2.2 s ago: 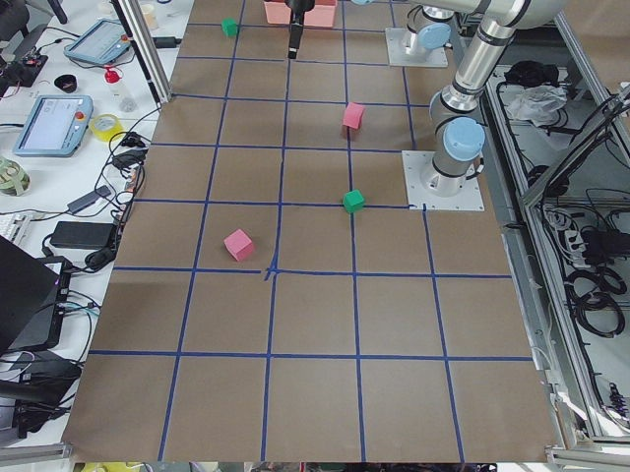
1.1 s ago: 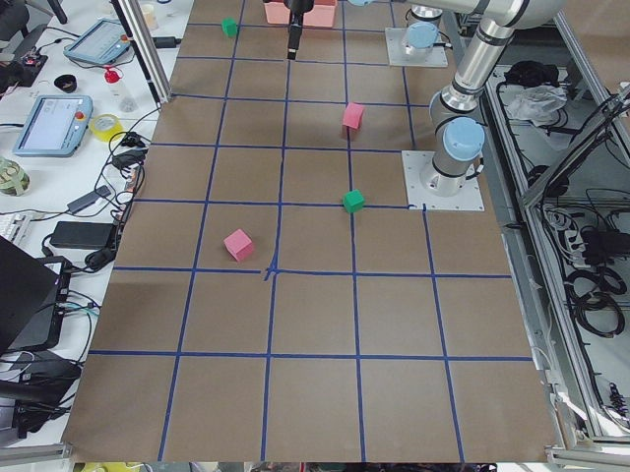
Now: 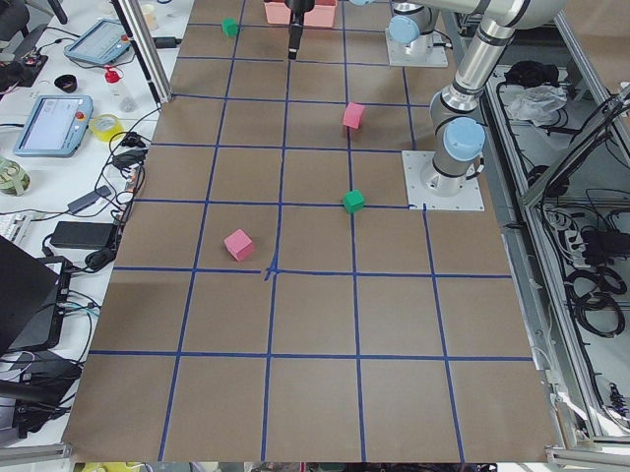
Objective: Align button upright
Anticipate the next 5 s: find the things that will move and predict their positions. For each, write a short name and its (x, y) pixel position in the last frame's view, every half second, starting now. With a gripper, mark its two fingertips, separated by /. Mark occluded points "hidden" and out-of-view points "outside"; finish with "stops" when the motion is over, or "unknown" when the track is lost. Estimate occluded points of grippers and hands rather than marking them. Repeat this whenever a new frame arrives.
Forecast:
robot's right gripper: outside outside (297, 2)/outside (292, 8)/outside (289, 10)/outside (290, 12)/(293, 3) (291, 13)/(293, 4) (292, 14)/(294, 5) (295, 14)/(295, 10) (294, 7)/(295, 4) outside

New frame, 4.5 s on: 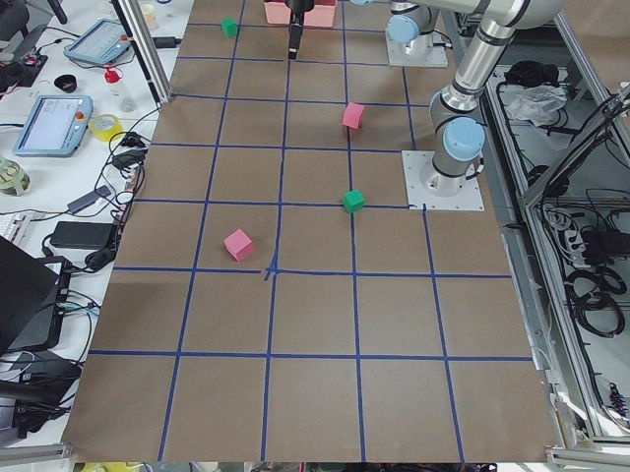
yellow-capped push button: hidden hidden hidden hidden (282, 76) (285, 84) (288, 92) (290, 97) stops
robot's right gripper: (294, 6)/(295, 3) outside (270, 1)/outside (275, 51)/(277, 47) (281, 88)/(282, 83) (283, 100)/(284, 95) (288, 102)/(289, 97) (289, 104)/(289, 99) (291, 105)/(291, 100) (291, 106)/(292, 101) (290, 106)/(290, 93)

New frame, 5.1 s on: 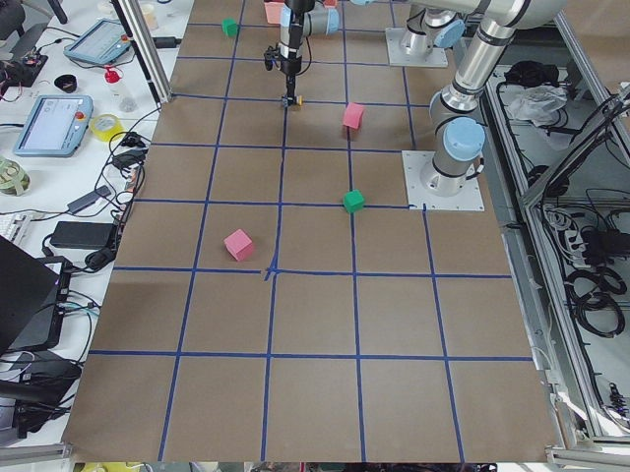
robot's left gripper: (292, 62)/(293, 42) (292, 61)/(293, 41) (288, 66)/(290, 46) (289, 86)/(289, 66) (303, 93)/(302, 75) (301, 99)/(298, 83) (303, 101)/(301, 85) (300, 105)/(301, 90) (300, 112)/(300, 97) (298, 111)/(298, 101) (296, 107)/(296, 99)
robot's right gripper: (289, 104)/(289, 90) (287, 47)/(287, 34) outside outside outside outside outside stops

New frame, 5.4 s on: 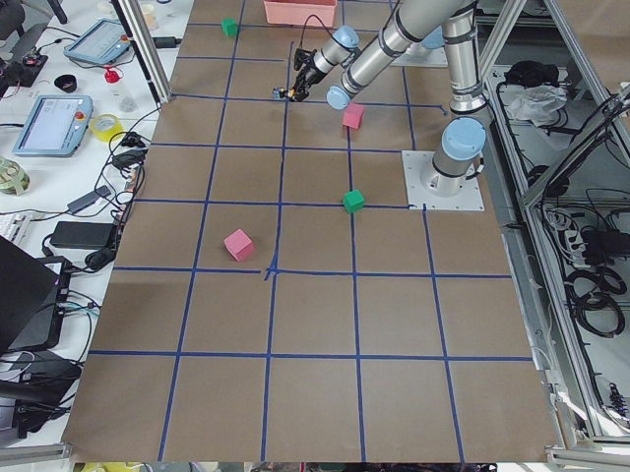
yellow-capped push button: (282, 93) (281, 87) (280, 81) hidden hidden hidden hidden hidden hidden (283, 91) (283, 91)
robot's left gripper: (290, 103)/(290, 96) (282, 100)/(282, 92) (290, 83)/(285, 76) (293, 78)/(284, 73) (295, 84)/(286, 80) (294, 86)/(284, 82) (292, 78)/(271, 70) (286, 48)/(266, 32) (301, 38)/(284, 17) (306, 56)/(299, 37) (294, 68)/(293, 51)

